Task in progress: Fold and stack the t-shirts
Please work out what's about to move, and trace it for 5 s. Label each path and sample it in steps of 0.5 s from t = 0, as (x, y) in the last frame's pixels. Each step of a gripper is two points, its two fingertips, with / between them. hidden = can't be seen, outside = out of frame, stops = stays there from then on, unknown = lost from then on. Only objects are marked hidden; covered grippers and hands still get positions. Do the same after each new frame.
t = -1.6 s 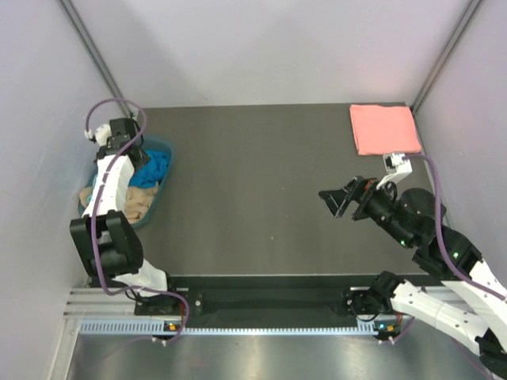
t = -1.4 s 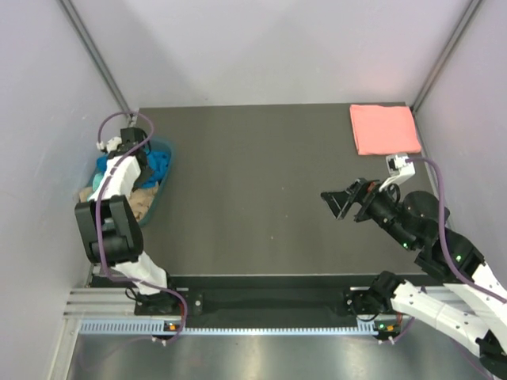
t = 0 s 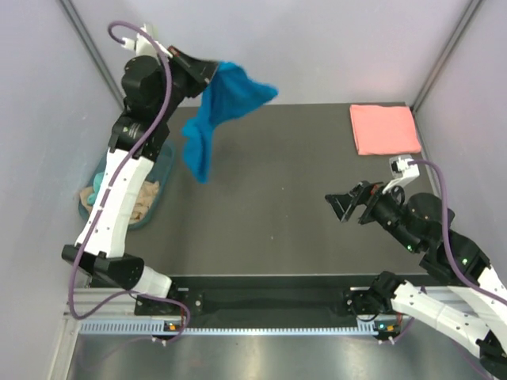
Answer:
blue t-shirt: (221, 111) (276, 148) (295, 186) (300, 171) (301, 140) (291, 198) (289, 221) (286, 220) (282, 220) (280, 225) (279, 228)
robot's left gripper: (217, 64)/(217, 64) (253, 185)/(260, 183) (231, 194)/(249, 191) (257, 189)/(264, 188) (272, 105)/(272, 105) (253, 188)/(253, 188) (227, 227)/(241, 224) (251, 217)/(265, 216) (241, 203)/(241, 203) (202, 239)/(220, 231) (197, 229)/(209, 221)
robot's right gripper: (327, 193)/(352, 189) (322, 190)/(349, 189) (325, 188)/(344, 193) (306, 179)/(317, 181) (327, 110)/(327, 110) (341, 187)/(341, 187) (335, 243)/(336, 243) (337, 226)/(347, 229) (311, 230)/(322, 231) (294, 193)/(306, 192) (282, 180)/(293, 178)

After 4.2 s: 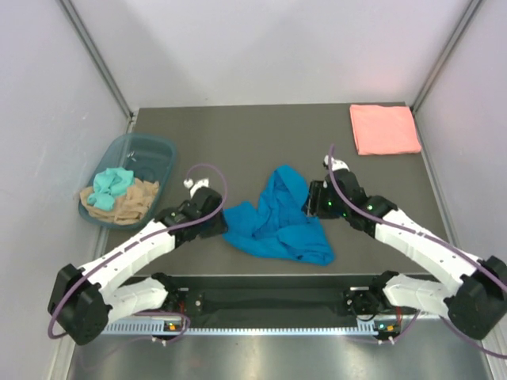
blue t-shirt: (282, 222) (279, 228) (279, 228) (279, 228) (279, 225) (297, 144) (299, 170) (295, 202) stops
robot's left gripper: (217, 230)/(227, 227) (192, 234)/(207, 224) (201, 233)/(211, 226) (210, 224)/(210, 224) (211, 216)/(211, 216) (199, 87)/(199, 87) (216, 209)/(216, 209) (202, 222)/(212, 216) (203, 240)/(210, 231) (204, 247)/(207, 234) (205, 245)/(208, 232)
robot's right gripper: (303, 208)/(316, 209) (286, 183)/(298, 181) (281, 181)/(293, 179) (272, 180)/(283, 179) (273, 179)/(274, 179) (330, 96)/(330, 96) (339, 221)/(339, 221) (349, 222)/(359, 233) (371, 229)/(378, 241) (373, 227)/(379, 238) (380, 216)/(387, 227)

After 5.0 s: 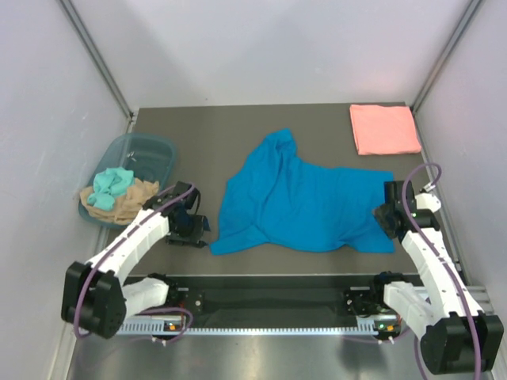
blue t-shirt: (295, 202) (295, 202) (295, 202) (295, 202) (296, 202) (301, 201) (302, 200) (302, 199) (301, 194) (293, 172) (281, 195)
robot's left gripper: (205, 245)/(208, 232) (210, 250)/(212, 239) (210, 255)/(212, 245) (213, 249)/(213, 247) (208, 238)/(208, 238) (218, 215)/(218, 215) (220, 199)/(220, 199) (220, 195)/(220, 195) (219, 179)/(219, 179) (170, 139)/(170, 139) (194, 202)/(194, 202)
robot's right gripper: (380, 216)/(388, 227) (385, 214)/(393, 225) (387, 213)/(396, 223) (389, 212)/(399, 223) (383, 219)/(392, 231) (379, 235)/(389, 249) (386, 247)/(391, 259) (390, 238)/(393, 248) (396, 235)/(396, 235) (369, 218)/(369, 218) (361, 221)/(362, 222)

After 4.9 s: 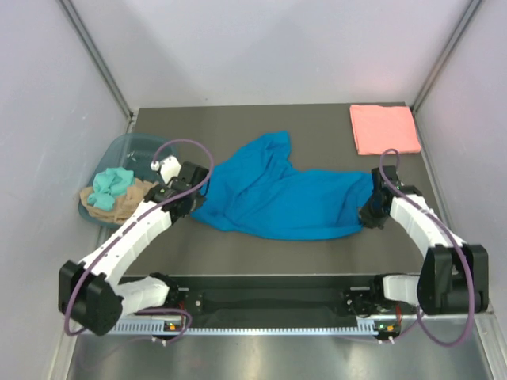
blue t-shirt: (281, 195) (283, 198) (284, 199) (284, 199) (284, 199) (284, 199) (302, 176) (313, 158) (253, 221) (254, 227) (273, 162)
robot's left gripper: (193, 202)/(193, 202) (196, 201)/(196, 201) (197, 200)/(197, 200) (197, 199)/(197, 199) (197, 199)/(197, 199) (196, 198)/(196, 198) (197, 173)/(197, 173) (158, 84)/(158, 84) (32, 96)/(32, 96) (168, 75)/(168, 75) (164, 58)/(164, 58)
robot's right gripper: (362, 225)/(362, 225) (360, 212)/(368, 218) (358, 239)/(363, 244) (361, 250)/(364, 254) (362, 246)/(366, 251) (364, 248)/(364, 249) (371, 214)/(371, 214) (426, 134)/(426, 134) (498, 210)/(498, 210) (396, 123)/(396, 123) (401, 96)/(401, 96)

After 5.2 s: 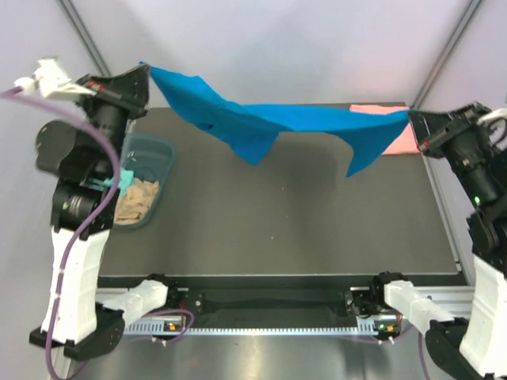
blue t-shirt: (268, 122) (242, 191) (265, 237) (274, 229) (277, 204) (286, 183) (298, 173) (293, 188) (286, 185) (289, 207) (284, 217)
robot's left gripper: (144, 63)/(144, 63) (58, 85)/(58, 85) (165, 81)/(165, 81) (216, 133)/(216, 133) (212, 109)/(212, 109) (187, 60)/(187, 60) (132, 74)/(132, 74) (141, 51)/(141, 51) (145, 61)/(145, 61) (53, 94)/(53, 94) (143, 50)/(143, 50)
robot's right gripper: (413, 109)/(413, 109) (497, 178)/(497, 178) (390, 129)/(390, 129) (351, 161)/(351, 161) (349, 123)/(349, 123) (408, 79)/(408, 79) (472, 132)/(472, 132) (443, 100)/(443, 100) (441, 91)/(441, 91) outside (431, 105)/(431, 105)

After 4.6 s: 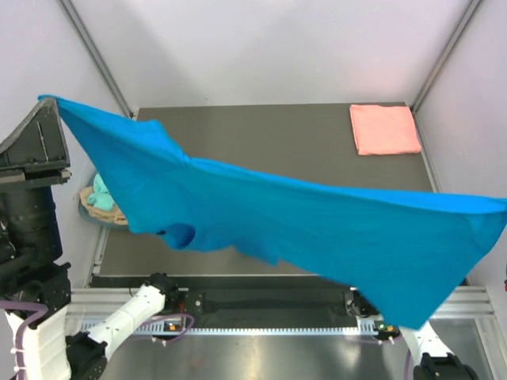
blue t-shirt: (289, 213) (283, 219) (278, 223) (279, 218) (282, 183) (256, 151) (253, 182) (273, 214) (283, 219) (284, 198) (278, 142)
robot's left gripper: (51, 91)/(51, 91) (186, 85)/(186, 85) (219, 137)/(219, 137) (221, 118)/(221, 118) (229, 115)/(229, 115) (117, 81)/(117, 81) (89, 90)/(89, 90) (193, 96)/(193, 96) (217, 127)/(217, 127) (220, 111)/(220, 111) (176, 62)/(176, 62)
robot's right gripper: outside (390, 121)/(390, 121) (343, 149)/(343, 149) (345, 122)/(345, 122) (372, 114)/(372, 114) (457, 113)/(457, 113) (503, 177)/(503, 177) (386, 135)/(386, 135) (348, 142)/(348, 142) (350, 110)/(350, 110) (397, 74)/(397, 74)

